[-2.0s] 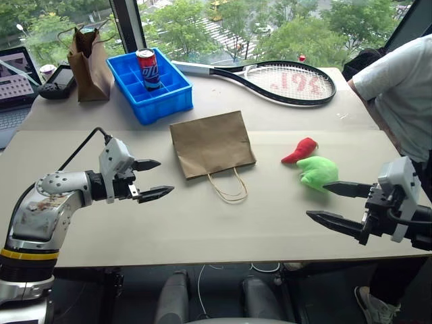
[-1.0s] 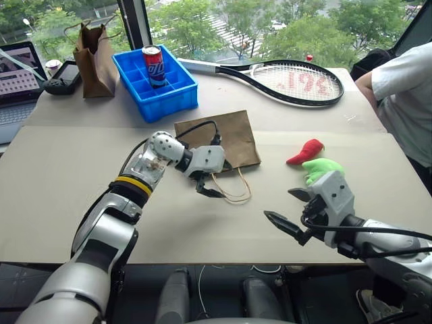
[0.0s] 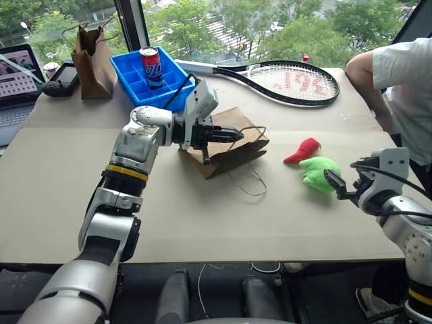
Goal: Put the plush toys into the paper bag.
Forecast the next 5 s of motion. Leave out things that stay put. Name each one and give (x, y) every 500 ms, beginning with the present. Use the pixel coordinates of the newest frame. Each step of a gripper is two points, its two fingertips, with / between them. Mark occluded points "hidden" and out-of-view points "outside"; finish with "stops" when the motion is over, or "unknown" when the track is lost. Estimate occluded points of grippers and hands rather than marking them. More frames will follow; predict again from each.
brown paper bag: (224, 143) (221, 144) (219, 143) (223, 143) (228, 132) (225, 142) (218, 155) (217, 146) (215, 144) (215, 144) (213, 150)
green plush toy: (321, 174) (304, 162) (283, 146) (244, 153) hidden hidden (228, 162) (220, 150) (220, 147) (220, 147) (219, 151)
red chili plush toy: (304, 151) (302, 151) (302, 151) (300, 149) (299, 149) (297, 148) (297, 148) (297, 148) (294, 148) (253, 161) (242, 147)
left gripper: (244, 136)/(242, 133) (242, 127)/(240, 124) (241, 119)/(239, 116) (252, 120)/(250, 117) (269, 130)/(267, 128) (261, 127)/(259, 124) (248, 117)/(246, 115) (232, 101)/(229, 98) (233, 95)/(231, 93) (240, 98)/(238, 95) (248, 113)/(246, 110)
right gripper: (325, 170)/(354, 164) (303, 164)/(324, 157) (283, 152)/(294, 146) (244, 157)/(254, 151) (225, 146)/(235, 140) (222, 151)/(233, 143) (239, 163)/(254, 150) (294, 148)/(321, 136) (290, 148)/(305, 141) (252, 161)/(259, 157) (243, 149)/(248, 143)

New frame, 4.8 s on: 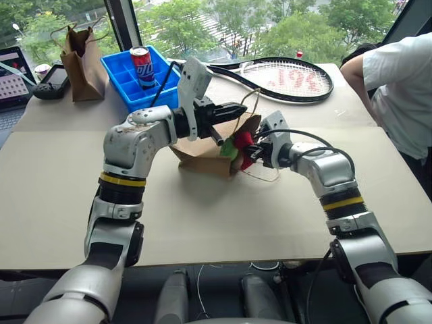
brown paper bag: (215, 146) (209, 155) (205, 153) (201, 149) (207, 148) (203, 150) (199, 152) (199, 144) (209, 145) (216, 151) (218, 155)
green plush toy: (221, 148) (217, 155) (210, 156) (205, 157) (211, 156) (207, 156) (204, 157) (203, 145) hidden hidden hidden
red chili plush toy: (244, 148) (240, 146) (232, 152) (226, 156) (230, 157) (227, 156) (224, 155) (223, 138) hidden hidden (232, 147)
left gripper: (247, 109)/(245, 106) (248, 119)/(246, 117) (244, 118)/(241, 115) (237, 115)/(235, 113) (228, 115)/(226, 113) (228, 113)/(226, 111) (229, 111)/(227, 108) (215, 95)/(213, 93) (200, 80)/(198, 78) (180, 101)/(173, 88) (162, 145)/(148, 119)
right gripper: (244, 149)/(250, 144) (241, 149)/(246, 142) (229, 153)/(237, 144) (217, 155)/(238, 144) (254, 171)/(275, 162) (249, 171)/(262, 166) (244, 171)/(249, 169) (247, 131)/(250, 129) (242, 93)/(248, 90) (255, 108)/(263, 103) (272, 155)/(282, 146)

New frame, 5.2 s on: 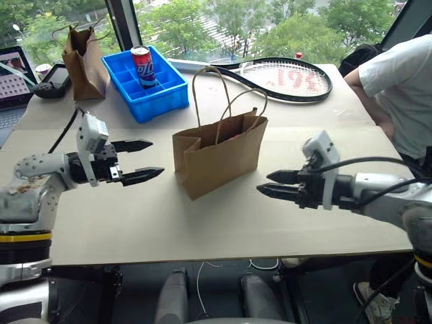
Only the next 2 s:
brown paper bag: (220, 153) (222, 154) (225, 154) (232, 153) (252, 183)
red chili plush toy: (234, 146) (236, 147) hidden hidden (265, 177)
left gripper: (165, 169)/(153, 143) (189, 165)/(175, 138) (207, 162)/(195, 141) (211, 153)/(207, 150) (221, 173)/(217, 169)
right gripper: (257, 188)/(266, 176) (233, 174)/(236, 172) (235, 167)/(239, 165) (254, 173)/(257, 171) (304, 205)/(308, 203)

